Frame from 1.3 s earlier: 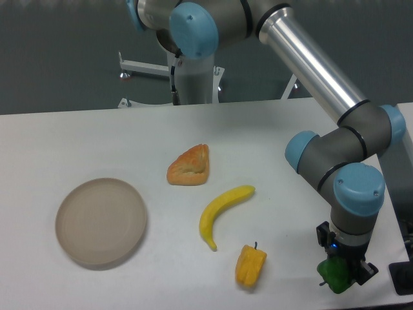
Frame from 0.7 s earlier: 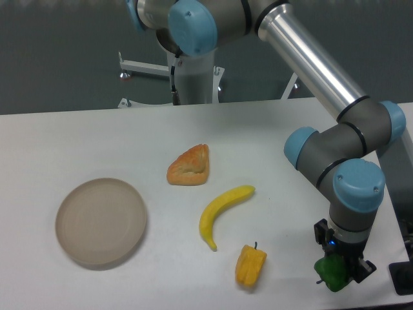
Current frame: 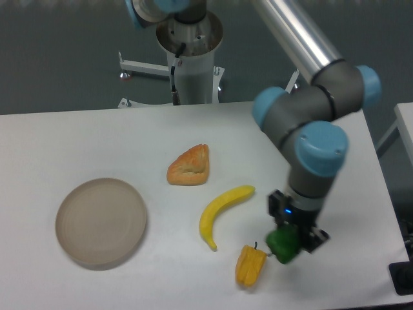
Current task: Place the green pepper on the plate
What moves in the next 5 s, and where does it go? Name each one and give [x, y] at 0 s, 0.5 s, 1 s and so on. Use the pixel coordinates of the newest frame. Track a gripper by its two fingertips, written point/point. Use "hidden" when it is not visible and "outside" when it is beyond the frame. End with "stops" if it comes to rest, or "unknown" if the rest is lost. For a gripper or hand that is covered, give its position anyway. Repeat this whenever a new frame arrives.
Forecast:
green bell pepper: [285, 243] [205, 223] [136, 217] [101, 214] stops
gripper: [298, 248]/[283, 233] [216, 221]/[201, 209] [142, 218]/[127, 208] [112, 215]/[96, 207] [111, 219]/[95, 211] [109, 219]/[94, 210] [109, 219]/[93, 210] [109, 219]/[93, 210] [115, 221]/[85, 204] [157, 212]/[128, 192] [245, 208]/[215, 187]

